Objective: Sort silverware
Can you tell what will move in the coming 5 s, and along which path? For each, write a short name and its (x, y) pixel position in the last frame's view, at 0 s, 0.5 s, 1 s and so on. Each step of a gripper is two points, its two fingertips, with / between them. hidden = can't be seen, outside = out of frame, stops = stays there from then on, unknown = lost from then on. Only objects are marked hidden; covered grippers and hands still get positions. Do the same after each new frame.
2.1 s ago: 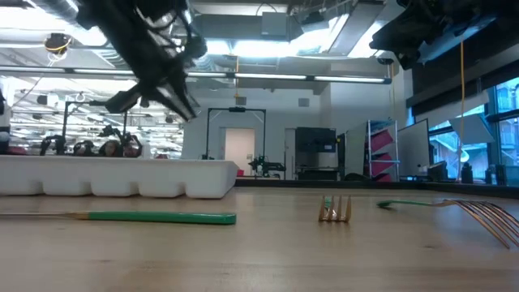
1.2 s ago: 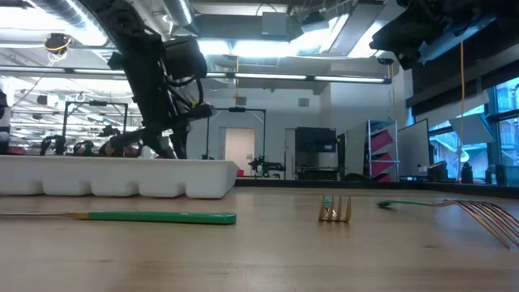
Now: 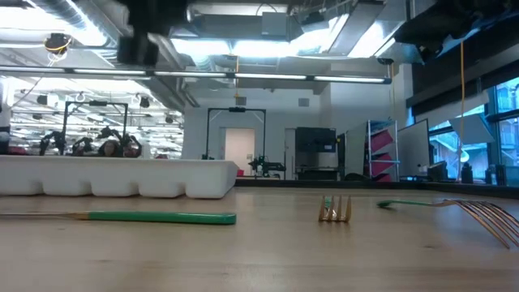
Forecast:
gold knife with green handle: (79, 217) (79, 217) (79, 217) (79, 217) (79, 217) (81, 216) (92, 215) (103, 213) (114, 211) (122, 209) (122, 211)
robot's left gripper: (204, 23)/(209, 4) (147, 49)/(154, 18) (153, 133)/(150, 114) (118, 169)/(102, 164) (118, 201)/(101, 200) (108, 227)/(89, 230) (118, 228)/(114, 230) (125, 226)/(124, 226) (149, 212)/(149, 211) (155, 206)/(155, 206) (150, 207)/(151, 202)
robot's right gripper: (399, 31)/(395, 38) (395, 33)/(392, 40) (413, 3)/(407, 12) (413, 3)/(407, 13) (408, 9)/(403, 18) stops

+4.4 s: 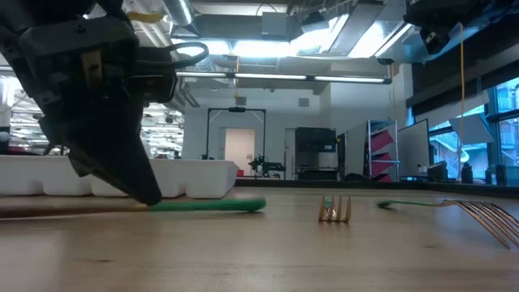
gold knife with green handle: (122, 208) (122, 210) (122, 213) (122, 214) (121, 213) (120, 213) (120, 213) (121, 213) (148, 212) (152, 214) (151, 216)
robot's left gripper: (157, 204)/(157, 204) (152, 205)/(153, 203) (143, 214)/(140, 208) (127, 223)/(122, 224) (149, 211)/(144, 211) (130, 237)/(122, 242) (132, 238)/(130, 240) (142, 229)/(142, 229) (182, 195)/(183, 193) (195, 179)/(196, 177) (200, 190)/(199, 183)

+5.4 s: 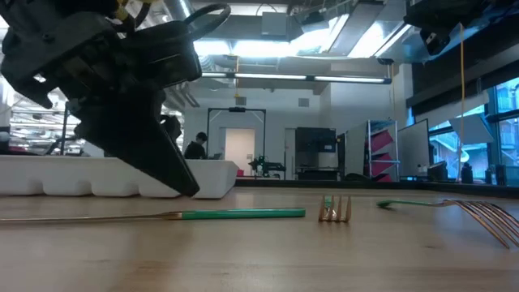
gold knife with green handle: (151, 216) (151, 216) (161, 214) (168, 212) (169, 209) (170, 208) (170, 208) (169, 208) (166, 205) (166, 201) (177, 186)
robot's left gripper: (194, 194)/(187, 191) (183, 225)/(173, 229) (170, 236)/(162, 244) (143, 217)/(136, 223) (153, 202)/(143, 208) (164, 201)/(154, 205) (158, 212)/(144, 217) (153, 221)/(151, 221) (168, 213)/(167, 213) (183, 204)/(183, 204) (208, 185)/(208, 184)

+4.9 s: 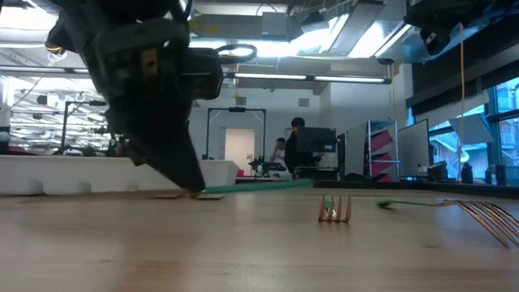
gold knife with green handle: (170, 192) (205, 163) (286, 177) (293, 190) (282, 203) (278, 208) stops
robot's left gripper: (199, 192)/(200, 191) (246, 160)/(248, 157) (238, 104)/(239, 104) (202, 101)/(202, 101) (202, 100)/(202, 100) (178, 62)/(178, 62) (99, 34)/(99, 34) (96, 32)/(96, 32) (92, 41)/(92, 41) (90, 44)/(90, 44) (90, 44)/(90, 44)
robot's right gripper: (408, 12)/(403, 21) (408, 12)/(403, 21) (408, 12)/(403, 21) (408, 12)/(403, 21) (406, 13)/(402, 22) (387, 33)/(387, 45) (316, 14)/(320, 27) (326, 67)/(339, 75) (388, 150)/(407, 153) (445, 168)/(468, 169) (427, 185)/(448, 186)

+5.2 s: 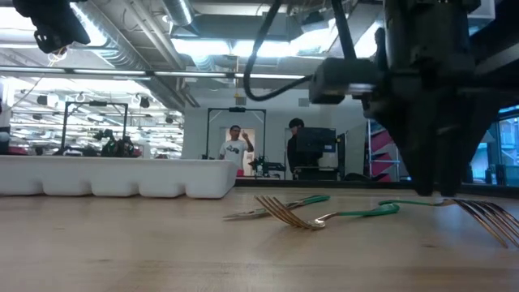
gold fork with green handle: (454, 212) (456, 210) (421, 181) (283, 84) hidden hidden hidden hidden hidden hidden hidden
robot's left gripper: (90, 44)/(90, 44) (88, 45)/(88, 45) (86, 48)/(86, 48) (87, 46)/(87, 46) outside outside outside outside outside outside outside
robot's right gripper: (426, 194)/(448, 194) (442, 226)/(456, 226) (406, 201)/(408, 201) (236, 75)/(237, 76) outside outside outside outside outside outside outside

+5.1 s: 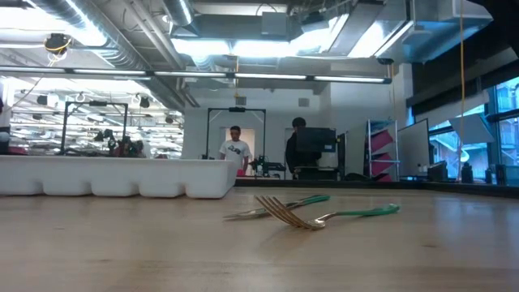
gold fork with green handle: hidden hidden hidden hidden (64, 121) (69, 152) hidden hidden hidden hidden hidden
robot's left gripper: outside outside (110, 7)/(110, 7) (91, 67)/(91, 67) (88, 127)/(88, 127) (81, 163)/(82, 163) (80, 165)/(86, 162) (100, 140)/(108, 133) (109, 150)/(118, 144) (97, 162)/(107, 157) (155, 95)/(159, 85)
robot's right gripper: outside outside outside outside outside/(256, 7) outside/(256, 1) outside/(252, 3) outside/(259, 9) (258, 2)/(258, 12) (258, 2)/(258, 12) (276, 31)/(275, 39)

